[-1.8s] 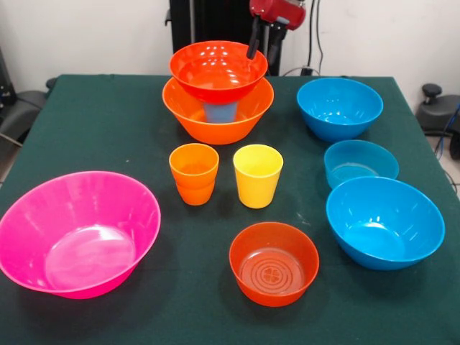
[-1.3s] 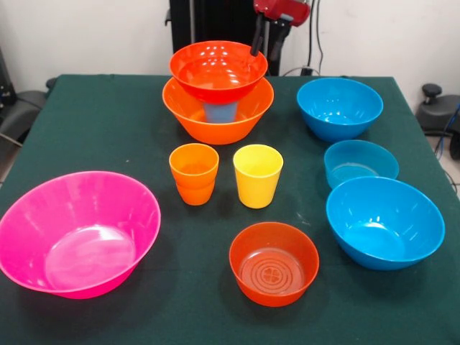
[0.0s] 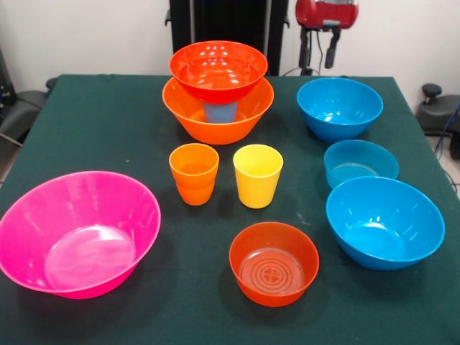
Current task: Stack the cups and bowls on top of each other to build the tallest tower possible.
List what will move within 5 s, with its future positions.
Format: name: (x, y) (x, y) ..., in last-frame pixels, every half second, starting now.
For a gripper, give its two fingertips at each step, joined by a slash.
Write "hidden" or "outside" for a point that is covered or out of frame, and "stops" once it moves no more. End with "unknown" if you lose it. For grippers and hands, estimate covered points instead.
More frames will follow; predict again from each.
gripper: (326, 66)/(308, 66) (336, 78)/(317, 81) (335, 77)/(316, 81) (331, 77)/(313, 81) (313, 78)/(294, 81) (297, 81)/(278, 82) (294, 87)/(273, 87) (301, 87)/(278, 87) (310, 86)/(287, 87) (314, 86)/(292, 87) (317, 88)/(296, 89)

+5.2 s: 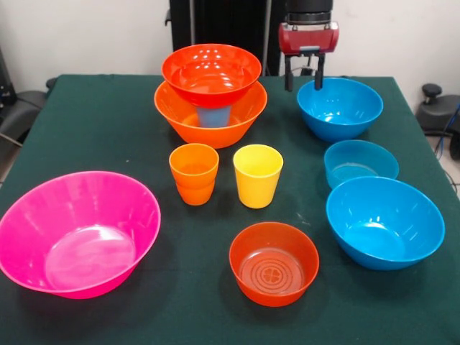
blue plastic bowl: (339, 109) (339, 109) (338, 108) (337, 108) (335, 109) (335, 110) (335, 110) (339, 109) (341, 107) (344, 98) (354, 78)
gripper: (317, 89)/(296, 90) (314, 91)/(293, 92) (311, 96)/(290, 96) (311, 97)/(291, 98) (312, 97)/(291, 98) (314, 99)/(294, 100) (313, 106)/(293, 107) (306, 110)/(303, 110) (310, 109)/(310, 109) (311, 97)/(311, 97) (320, 78)/(320, 78)

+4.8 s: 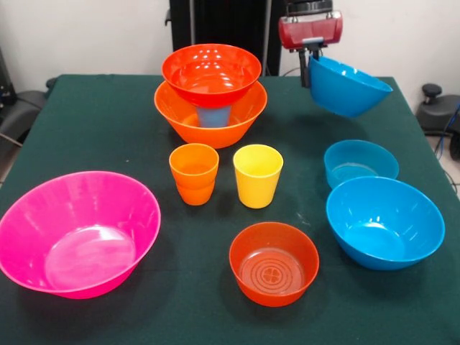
blue plastic bowl: (348, 86) (363, 65) (369, 31) (342, 8) (301, 1) (262, 0) (237, 2) (223, 6) (216, 16) (207, 28) (204, 31)
gripper: (314, 85)/(314, 85) (330, 66)/(330, 66) (335, 39)/(335, 39) (308, 11)/(308, 11) outside outside (203, 1)/(203, 1) (195, 9)/(195, 9) (187, 21)/(187, 21) (177, 34)/(177, 34) (176, 35)/(176, 35)

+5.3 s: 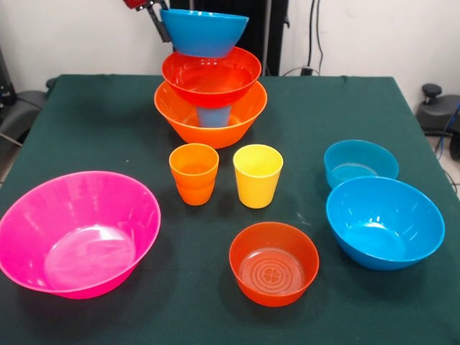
blue plastic bowl: (203, 32) (206, 46) (207, 47) (203, 45) (196, 40) (200, 39) (206, 39) (208, 40) (208, 40) (208, 40) (215, 42)
glossy red bowl: (211, 75) (206, 70) (204, 70) (199, 71) (193, 73) (196, 72) (200, 71) (197, 72) (196, 73) (196, 73) (206, 70)
gripper: (175, 37)/(175, 37) (180, 51)/(180, 51) (184, 53)/(184, 53) (176, 49)/(176, 49) (165, 43)/(165, 43) (172, 43)/(172, 43) (181, 44)/(181, 44) (181, 44)/(181, 44) (181, 44)/(181, 44) (181, 44)/(181, 44) (190, 45)/(190, 45)

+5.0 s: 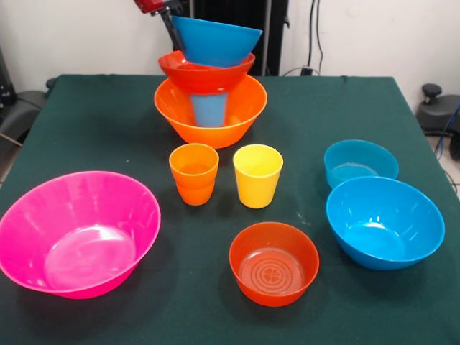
blue plastic bowl: (215, 42) (228, 43) (228, 40) (224, 37) (219, 39) (215, 40) (213, 40) (214, 42) (212, 48) (211, 52) (211, 53)
gripper: (189, 45)/(189, 45) (205, 46)/(205, 46) (203, 43)/(203, 43) (197, 39)/(197, 39) (188, 41)/(188, 41) (182, 42)/(182, 42) (182, 43)/(182, 43) (183, 44)/(183, 44) (181, 52)/(181, 52) (182, 58)/(182, 58) (182, 58)/(182, 58)

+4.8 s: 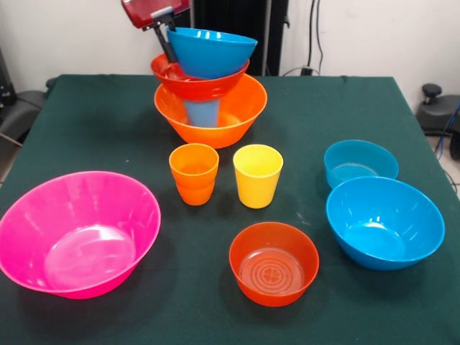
blue plastic bowl: (211, 53) (211, 53) (214, 57) (222, 64) (230, 67) (228, 75) (223, 81) stops
glossy red bowl: (200, 74) (201, 76) (206, 75) (216, 75) (223, 77) (224, 81) (222, 84) stops
gripper: (182, 58)/(182, 58) (182, 58)/(182, 58) (181, 58)/(181, 58) (192, 53)/(170, 62) (193, 51)/(170, 61) (194, 50)/(171, 60) (193, 50)/(171, 60) (193, 50)/(171, 59) (199, 50)/(177, 59) (196, 44)/(172, 52) (212, 44)/(187, 51)

